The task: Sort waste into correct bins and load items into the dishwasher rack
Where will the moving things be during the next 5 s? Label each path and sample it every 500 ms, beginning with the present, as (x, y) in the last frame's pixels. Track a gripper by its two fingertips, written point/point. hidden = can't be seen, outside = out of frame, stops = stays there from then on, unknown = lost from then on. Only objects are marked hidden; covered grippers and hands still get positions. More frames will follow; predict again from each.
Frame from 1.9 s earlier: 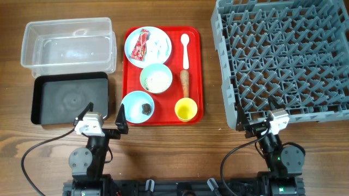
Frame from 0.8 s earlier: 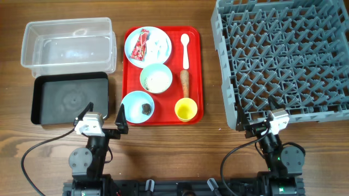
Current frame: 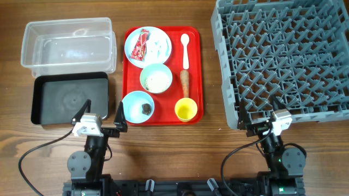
red wrapper: (140, 45) (140, 45) (140, 45) (140, 45) (140, 45) (140, 45) (140, 45) (144, 46) (128, 31) (77, 28) (72, 44)
crumpled white napkin: (156, 47) (156, 47) (156, 47) (156, 47) (156, 47) (156, 47) (156, 47) (156, 46) (141, 24) (88, 11) (87, 37)
robot's left gripper: (90, 99)/(120, 102) (86, 90)/(118, 93) (97, 43)/(128, 46) (137, 17)/(163, 21) (148, 38)/(172, 40) (140, 41)/(163, 40) (143, 45)/(159, 46) (151, 46)/(151, 46) (140, 21)/(140, 21) (79, 19)/(79, 19) (65, 41)/(89, 31)
robot's right gripper: (241, 102)/(271, 95) (243, 100)/(274, 90) (243, 76)/(274, 70) (238, 71)/(265, 70) (234, 79)/(258, 83) stops

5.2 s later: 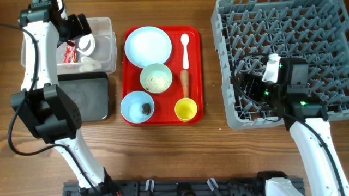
light blue bowl: (137, 107) (137, 107) (137, 107) (137, 107) (137, 107) (137, 107) (130, 103) (115, 94) (98, 86) (78, 86) (70, 83)
brown food scrap: (146, 109) (146, 109) (146, 109) (146, 109) hidden hidden hidden hidden (98, 91) hidden hidden
robot's left gripper: (64, 40)/(89, 30) (78, 41)/(105, 29) (121, 81)/(149, 76) (145, 105)/(166, 106) (145, 100)/(157, 101) (150, 109)/(156, 109) (150, 113)/(150, 113) (144, 91)/(144, 91) (101, 77)/(101, 77) (72, 77)/(72, 77) (59, 77)/(59, 77)

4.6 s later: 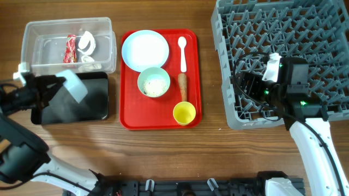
light blue bowl: (72, 85) (70, 82) (70, 80) (73, 75) (107, 33) (145, 28) (149, 48) stops
robot's left gripper: (65, 79)/(65, 79) (59, 76)/(59, 76) (56, 73)/(56, 73) (64, 72)/(64, 72) (118, 32)/(118, 32) (154, 36)/(154, 36) (149, 45)/(157, 49) (152, 52)/(163, 55) (167, 77)/(177, 77) (165, 79)/(174, 79) (169, 80)/(170, 80)

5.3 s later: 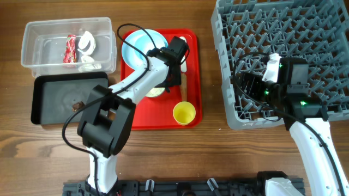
green bowl: (153, 82) (138, 76) (101, 88) (73, 95) (69, 88) (62, 83) (59, 83) (87, 85) (122, 88) (149, 91) (148, 95)
white rice: (154, 87) (137, 82) (97, 93) (70, 101) (65, 104) stops
robot's left gripper: (167, 82)/(167, 82) (159, 68)/(159, 68) (104, 79)/(104, 79) (72, 84)/(72, 84) (69, 79)/(69, 79) (55, 75)/(55, 75) (50, 76)/(50, 76) (71, 71)/(71, 71) (143, 82)/(144, 82) (164, 95)/(164, 95) (156, 93)/(171, 98)

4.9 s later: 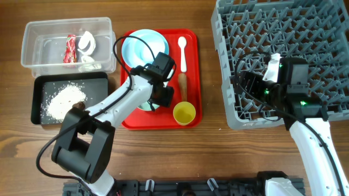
yellow cup: (184, 113) (184, 113) (183, 98) (182, 83) (181, 69) (174, 57) (177, 58) (179, 59) (181, 58) (192, 57) (214, 55)
robot's left gripper: (154, 96)/(169, 100) (166, 91)/(181, 96) (174, 102)/(183, 106) (180, 105)/(180, 105) (170, 68)/(170, 68) (167, 60)/(167, 60) (169, 61)/(169, 61) (172, 63)/(172, 63) (173, 63)/(173, 63) (173, 65)/(173, 62) (161, 68)/(167, 65)
robot's right gripper: (234, 78)/(258, 85) (234, 78)/(258, 85) (234, 78)/(258, 85) (233, 79)/(257, 85) (217, 64)/(232, 59) (200, 66)/(208, 51) (187, 66)/(189, 52) (183, 69)/(184, 56) (183, 67)/(184, 57) (205, 57)/(206, 49) (230, 46)/(232, 43)

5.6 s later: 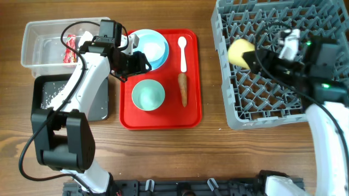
yellow cup: (242, 53) (259, 96) (249, 107) (248, 110) (248, 110) hidden hidden hidden hidden hidden (248, 110)
robot's left gripper: (140, 70)/(151, 68) (137, 71)/(149, 68) (137, 71)/(149, 68) (136, 71)/(149, 68) (138, 71)/(152, 69) (130, 70)/(146, 66) (89, 62)/(114, 52) stops
robot's right gripper: (247, 56)/(260, 61) (257, 93)/(275, 98) (245, 100)/(262, 104) (242, 99)/(266, 103) (246, 70)/(272, 75) (203, 59)/(224, 58) (165, 79)/(179, 78) (163, 92)/(170, 91) (169, 92)/(170, 92) (244, 20)/(245, 20) outside

